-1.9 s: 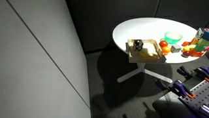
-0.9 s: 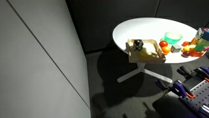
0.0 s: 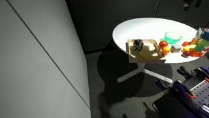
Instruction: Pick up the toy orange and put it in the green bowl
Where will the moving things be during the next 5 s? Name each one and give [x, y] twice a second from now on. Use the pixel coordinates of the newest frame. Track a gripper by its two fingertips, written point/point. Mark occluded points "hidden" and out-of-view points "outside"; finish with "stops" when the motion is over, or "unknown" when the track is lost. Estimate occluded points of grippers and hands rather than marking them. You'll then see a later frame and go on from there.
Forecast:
gripper: [198, 7]/[187, 11] [196, 12]/[185, 16] [196, 13]/[185, 16] [193, 17]/[182, 20] [186, 23]/[176, 26] [182, 30]/[172, 33] [180, 37]/[171, 39] [180, 40]/[171, 43] [180, 40]/[171, 42] [180, 41]/[170, 44] [177, 43]/[168, 46]

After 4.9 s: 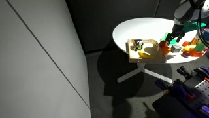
toy orange: [166, 50] [166, 50] [166, 50] [166, 50] [166, 50] [166, 50] [166, 49] [166, 49] [167, 47] [169, 43] [171, 39]
gripper: [177, 42]/[168, 45] [176, 45]/[167, 47] [174, 46]/[166, 49] [174, 47]/[165, 50] [173, 47]/[164, 50] [172, 48]/[163, 51] [169, 48]/[162, 50] [170, 48]/[162, 50] [171, 45]/[163, 47] [173, 42]/[165, 44] [175, 38]/[167, 40]

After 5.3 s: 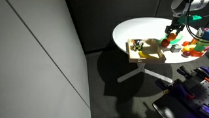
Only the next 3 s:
gripper: [176, 36]/[168, 37] [179, 33]/[170, 34] [179, 35]/[170, 36] [181, 34]/[170, 35] [180, 32]/[170, 33] [178, 31]/[168, 33] [180, 31]/[170, 33]

